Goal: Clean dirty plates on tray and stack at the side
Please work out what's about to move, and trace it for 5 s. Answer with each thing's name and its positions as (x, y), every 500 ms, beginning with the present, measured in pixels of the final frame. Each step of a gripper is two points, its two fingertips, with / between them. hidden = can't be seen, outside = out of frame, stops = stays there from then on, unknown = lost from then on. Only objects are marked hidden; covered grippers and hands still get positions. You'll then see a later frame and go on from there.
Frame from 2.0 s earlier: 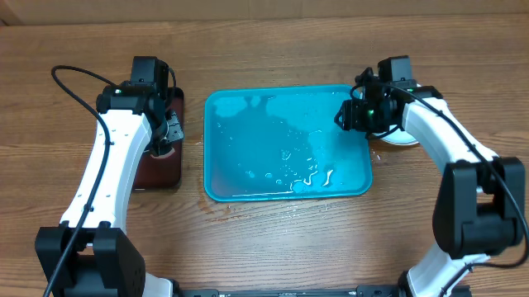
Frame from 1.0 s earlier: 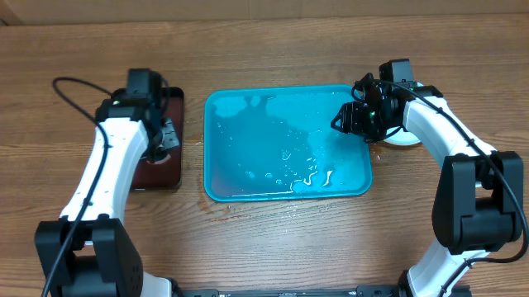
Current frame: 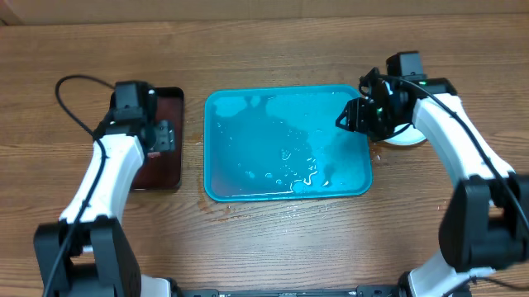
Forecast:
teal tray: (288, 143) (288, 143) (288, 143) (288, 143) (287, 143) (286, 143) (285, 143) (278, 142) stops
robot's left gripper: (134, 139)/(165, 137) (177, 138)/(217, 141) (189, 154)/(227, 148) (184, 150)/(222, 144) (186, 151)/(223, 145) (194, 157)/(229, 152) (192, 158)/(227, 153) (192, 158)/(227, 153) (190, 156)/(226, 152) (176, 103)/(217, 102) (162, 128)/(217, 132)
robot's right gripper: (339, 124)/(355, 128) (356, 141)/(374, 145) (356, 150)/(374, 154) (357, 153)/(374, 156) (354, 158)/(371, 161) (353, 157)/(370, 161) (353, 157)/(368, 160) (343, 158)/(358, 159) (339, 155)/(361, 158) (339, 109)/(378, 114) (377, 120)/(426, 122)

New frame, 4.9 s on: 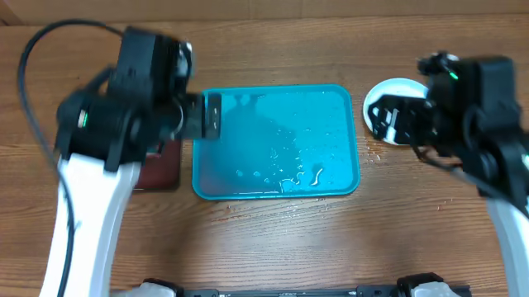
robot's left gripper: (162, 116)/(216, 118) (167, 165)/(216, 162) (167, 193)/(210, 185) (170, 201)/(211, 194) stops
robot's right gripper: (371, 114)/(420, 117) (373, 139)/(419, 145) (360, 164)/(398, 170) (360, 159)/(398, 165) (360, 160)/(398, 166) (360, 160)/(398, 166) (360, 160)/(398, 167) (371, 158)/(412, 155) (370, 171)/(410, 167) stops

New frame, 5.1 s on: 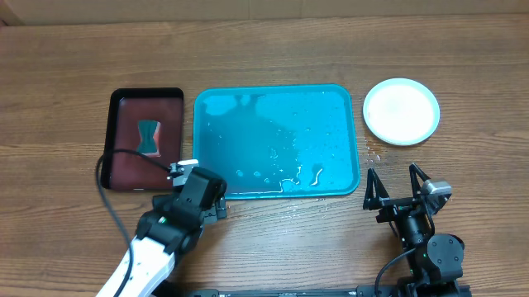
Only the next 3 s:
robot's left gripper: (170, 203)/(212, 196) (142, 190)/(176, 169) (136, 187)/(165, 168) (133, 181)/(172, 169) (134, 179)/(176, 171) stops

